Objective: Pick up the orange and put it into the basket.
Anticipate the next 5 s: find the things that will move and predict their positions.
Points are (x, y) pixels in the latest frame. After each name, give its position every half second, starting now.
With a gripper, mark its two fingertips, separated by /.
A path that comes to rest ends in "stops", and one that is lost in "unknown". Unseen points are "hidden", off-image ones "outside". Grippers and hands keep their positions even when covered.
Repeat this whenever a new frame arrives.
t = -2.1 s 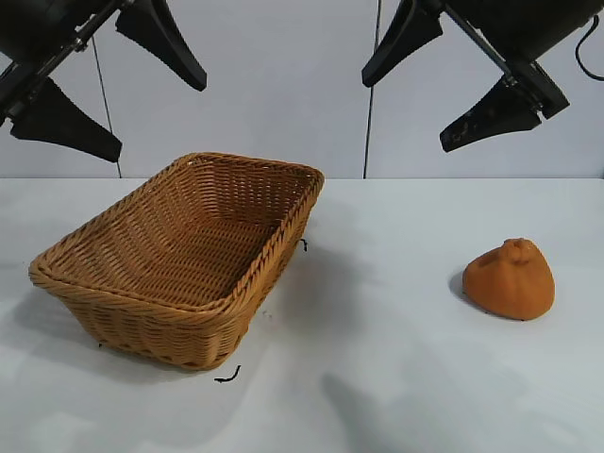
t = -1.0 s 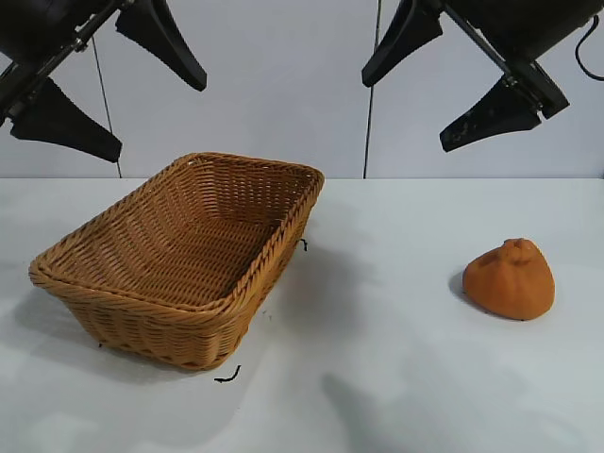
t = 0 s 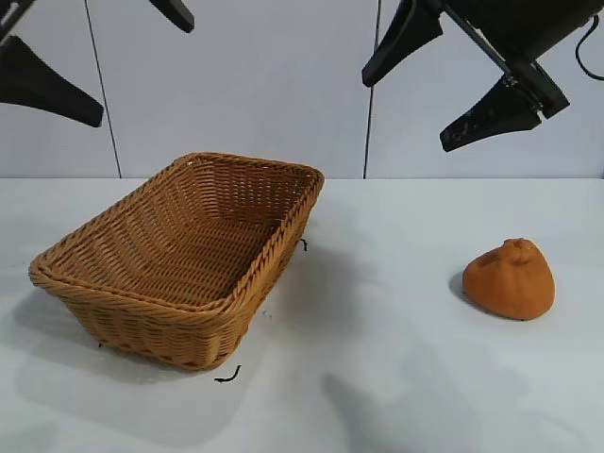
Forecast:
brown wicker basket: (178, 259) (178, 259) (178, 259) (178, 259) (178, 259) (179, 259) (180, 259) (183, 254) (208, 217) (211, 217) (213, 219)
left gripper: (190, 30)/(99, 125) (153, 78)/(22, 166) (145, 167)/(35, 249) (138, 238)/(45, 317) (133, 264)/(51, 346) (126, 285)/(64, 354) (118, 302)/(80, 351) (112, 312)/(97, 342) (126, 259)/(115, 280) (117, 243)/(104, 258) (106, 231)/(91, 239)

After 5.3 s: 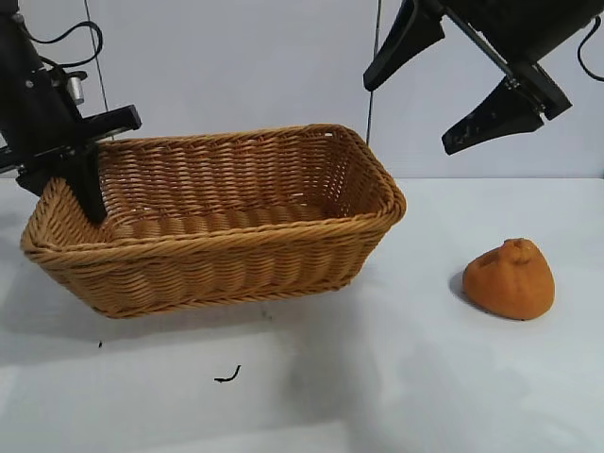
brown wicker basket: (214, 221) (229, 251) (238, 270) (238, 274) stops
left gripper: (99, 223)/(83, 227) (118, 248)/(101, 251) (136, 254)/(106, 261) (154, 233)/(93, 252) (169, 216)/(81, 243) outside outside outside outside outside outside

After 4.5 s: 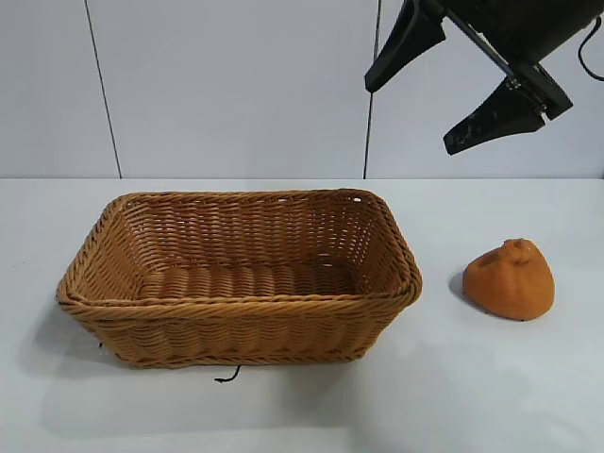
orange: (510, 280) (510, 280) (510, 280) (510, 280) (510, 280) (510, 280) (510, 279) (516, 253) (530, 164) (534, 90) (390, 90)
right gripper: (368, 91)/(447, 152) (368, 91)/(447, 152) (388, 112)/(472, 161) (463, 135)/(555, 172) (501, 160)/(598, 189) (487, 211)/(581, 239) (483, 267)/(559, 285) (507, 256)/(550, 250) (523, 167)/(564, 157) (527, 93)/(569, 79) (386, 97)/(424, 78)

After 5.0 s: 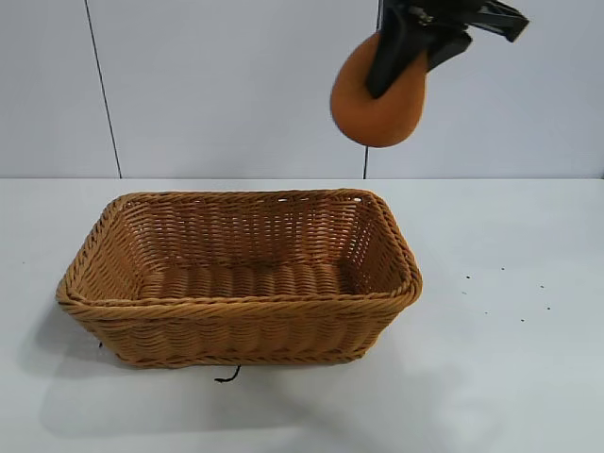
orange: (378, 91) (263, 163) (264, 223) (271, 266) (273, 275) stops
right gripper: (374, 97)/(412, 78) (260, 171)/(294, 153) (241, 210)/(294, 196) (224, 229)/(304, 218) (233, 121)/(320, 111) (327, 90)/(407, 77) (429, 127)/(498, 116) (529, 175)/(586, 169) outside outside outside

